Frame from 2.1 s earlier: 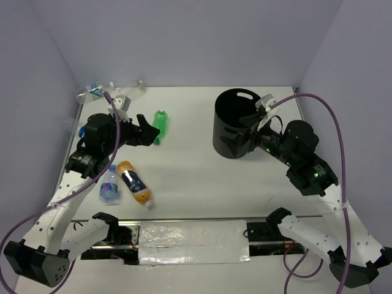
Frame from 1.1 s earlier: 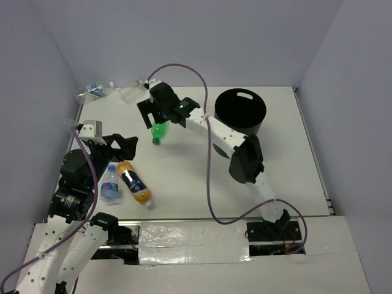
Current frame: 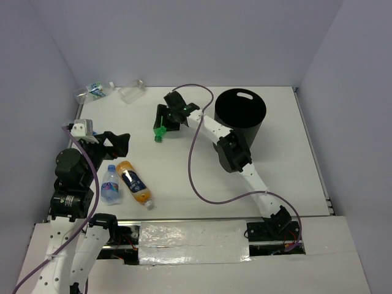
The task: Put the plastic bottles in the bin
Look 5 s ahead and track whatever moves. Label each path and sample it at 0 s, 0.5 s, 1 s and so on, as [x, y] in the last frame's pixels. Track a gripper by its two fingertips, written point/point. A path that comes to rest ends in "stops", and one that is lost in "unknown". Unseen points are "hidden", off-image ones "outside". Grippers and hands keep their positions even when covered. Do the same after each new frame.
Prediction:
green plastic bottle: [160, 126] [165, 127] [192, 107] [245, 94] [243, 110] hidden hidden hidden hidden hidden hidden
orange bottle with dark label: [135, 184] [135, 184] [135, 184] [135, 184] [138, 183] [148, 177] [169, 149] [213, 100] [237, 89] [242, 111] [243, 118]
robot's left gripper: [107, 134]/[128, 133] [109, 134]/[130, 132] [123, 144]/[138, 134] [128, 163]/[141, 149] [128, 178]/[142, 163] [133, 185]/[147, 173] [160, 148]/[170, 142] [219, 81]/[228, 83] [228, 80]/[247, 81] [190, 86]/[211, 92] [104, 128]/[126, 132]
robot's right gripper: [155, 127]/[167, 129] [161, 132]/[172, 132] [190, 117]/[199, 107] [243, 102]/[254, 96] [241, 111]/[259, 98] [240, 129]/[255, 114] [253, 132]/[269, 115] [260, 133]/[276, 118] [260, 136]/[275, 120] [223, 150]/[232, 129] [132, 162]/[143, 149]

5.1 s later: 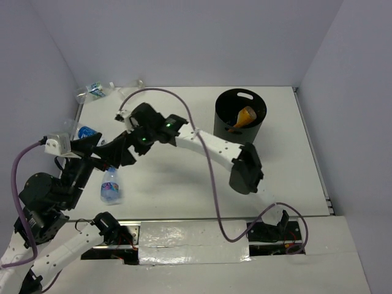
clear bottle with blue cap and colourful label: [110, 186] [110, 186] [108, 186] [110, 182] [148, 155] [226, 87] [231, 118] [230, 122] stops
clear bottle with blue label: [85, 133] [85, 133] [85, 133] [85, 133] [85, 133] [85, 133] [85, 133] [85, 133] [86, 132] [91, 126] [144, 90]
robot's left gripper: [102, 132]/[125, 135] [99, 152]/[119, 154] [102, 159]/[120, 160] [101, 162]/[119, 163] [103, 161]/[120, 158] [120, 152]/[141, 147] [119, 141]/[137, 132] [104, 145]/[114, 127] [87, 137]/[96, 120] [90, 142]/[95, 134] [147, 102]/[155, 96]
robot's right gripper: [122, 163]/[136, 151] [109, 169]/[127, 167] [99, 184]/[117, 184] [102, 186]/[112, 186] [142, 161]/[149, 155] [229, 87]/[239, 78] [234, 111]/[249, 100] [233, 138]/[242, 119] [234, 145]/[241, 126] [239, 142]/[246, 124] [244, 138]/[254, 121]

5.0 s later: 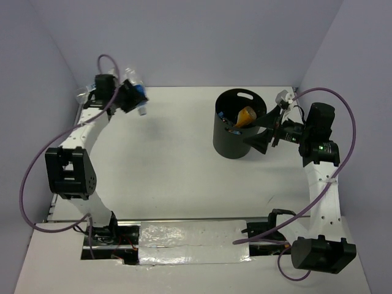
clear bottle with blue label: [137, 91] [225, 79] [244, 91] [239, 120] [245, 124] stops
clear jar with silver lid: hidden [132, 91] [132, 91] [132, 91] [132, 91] [132, 91] [132, 91] [147, 82] [188, 83] [214, 110] [232, 108]
robot's left gripper: [139, 105]/[147, 98] [225, 93]/[233, 96] [231, 94]/[246, 99] [195, 77]/[210, 81] [126, 94]/[139, 84] [122, 81]/[139, 81] [127, 95]/[141, 98] [146, 77]/[155, 76] [198, 99]/[196, 97] [218, 115]/[214, 121] [223, 115]/[218, 127]
robot's right gripper: [243, 138]/[252, 122] [253, 134]/[264, 119] [255, 134]/[266, 119] [255, 134]/[266, 119] [256, 134]/[267, 120] [257, 130]/[268, 119] [260, 129]/[271, 120] [252, 131]/[264, 120] [215, 121]/[226, 112] [216, 104]/[226, 106] [214, 106]/[220, 105]

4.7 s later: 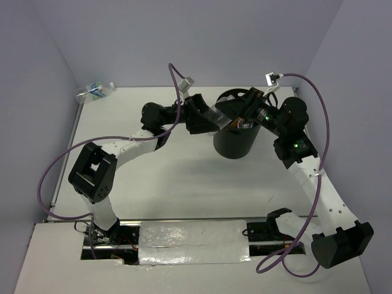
clear jar with silver lid: [219, 116] [238, 105] [253, 97] [248, 106] [248, 112] [251, 113] stops
clear bottle with green and white label: [94, 92] [94, 92] [94, 92] [94, 92] [94, 92] [95, 92] [96, 89] [103, 88] [142, 79] [196, 80] [215, 101]
robot's left gripper: [223, 120]/[218, 127] [218, 109]/[215, 120] [135, 84]/[145, 75] [100, 107]/[110, 90] [90, 113]/[98, 96] [93, 111]/[93, 93] [94, 98]/[90, 82] [98, 96]/[95, 87] [125, 72]/[124, 65] [193, 78]/[193, 78] [209, 99]/[211, 101]
robot's right gripper: [216, 103]/[225, 104] [217, 104]/[224, 103] [249, 81]/[265, 80] [237, 96]/[258, 90] [233, 106]/[253, 92] [233, 121]/[250, 104] [238, 120]/[254, 106] [241, 119]/[258, 107] [233, 125]/[244, 111] [215, 102]/[226, 92] [215, 94]/[227, 85]

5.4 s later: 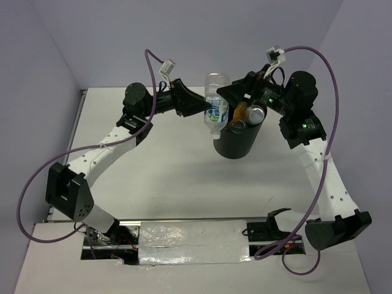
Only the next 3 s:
clear bottle with green and white label: [217, 105] [219, 111] [224, 106] [235, 91] [230, 98] [229, 104] [228, 105]
robot's left gripper: [209, 102]/[211, 105] [212, 108]/[213, 112] [191, 100]/[197, 106] [150, 114]/[166, 120] [137, 124]/[156, 131] [137, 125]/[156, 132] [137, 128]/[156, 136]
robot's right gripper: [217, 88]/[232, 82] [216, 91]/[222, 87] [232, 78]/[239, 73] [234, 68]/[245, 66] [222, 82]/[235, 78] [225, 86]/[246, 80] [246, 125]/[269, 116]

